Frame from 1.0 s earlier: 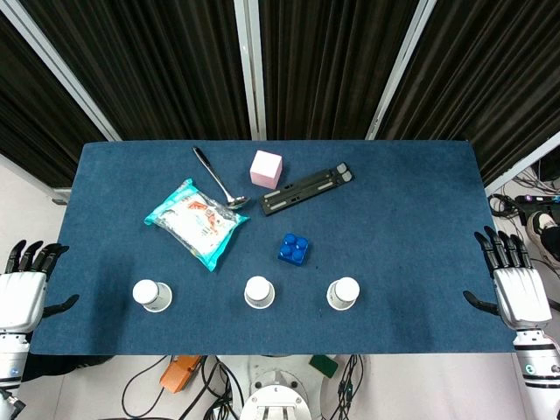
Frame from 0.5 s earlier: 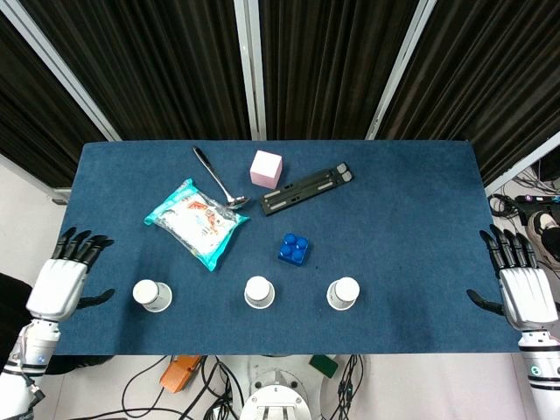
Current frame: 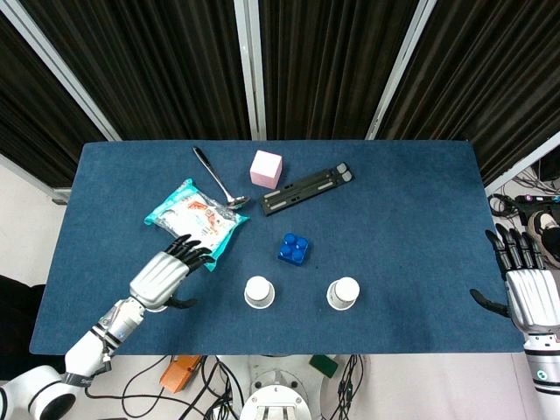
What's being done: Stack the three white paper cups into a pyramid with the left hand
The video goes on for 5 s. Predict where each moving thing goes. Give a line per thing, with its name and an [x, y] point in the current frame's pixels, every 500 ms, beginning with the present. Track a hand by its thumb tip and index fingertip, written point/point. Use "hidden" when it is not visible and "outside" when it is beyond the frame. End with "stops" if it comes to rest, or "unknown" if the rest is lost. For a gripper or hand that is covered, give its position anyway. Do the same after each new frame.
white paper cup: [259, 292] [259, 292] [261, 292] [273, 292] [297, 293] [305, 292] stops
left robot hand: [196, 301]/[214, 260] [226, 304]/[245, 267] [243, 304]/[263, 271] [261, 297]/[274, 269] [286, 298]/[298, 269] [296, 299]/[307, 269] [278, 288]/[287, 254] [208, 283]/[214, 247] [162, 296]/[164, 260] [149, 306]/[153, 271] [149, 306]/[154, 273]
right robot hand: [471, 291]/[487, 230] [471, 292]/[487, 231] [472, 292]/[486, 232] [473, 292]/[488, 232] [475, 293]/[491, 233] [476, 292]/[492, 232] [475, 292]/[491, 231] [470, 289]/[484, 228] [464, 286]/[475, 226] [460, 285]/[470, 226] [459, 287]/[467, 226]

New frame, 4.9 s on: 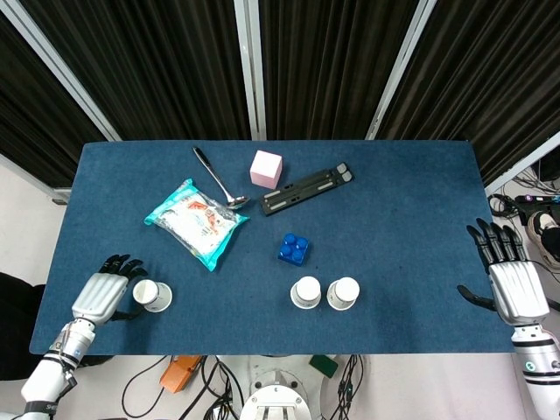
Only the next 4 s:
white paper cup: [152, 296] [179, 289] [265, 286] [315, 281] [330, 283] stops
left robot hand: [143, 308]/[148, 274] [168, 299]/[171, 269] [251, 295]/[264, 262] [304, 288]/[320, 258] [321, 289]/[335, 258] [325, 291]/[341, 257] [315, 287]/[335, 245] [214, 243]/[226, 196] [127, 267]/[123, 218]
right robot hand: [458, 286]/[467, 226] [459, 288]/[468, 227] [466, 292]/[480, 232] [472, 296]/[489, 236] [473, 296]/[491, 235] [472, 295]/[490, 234] [473, 295]/[491, 234] [464, 294]/[478, 233] [460, 292]/[470, 231]

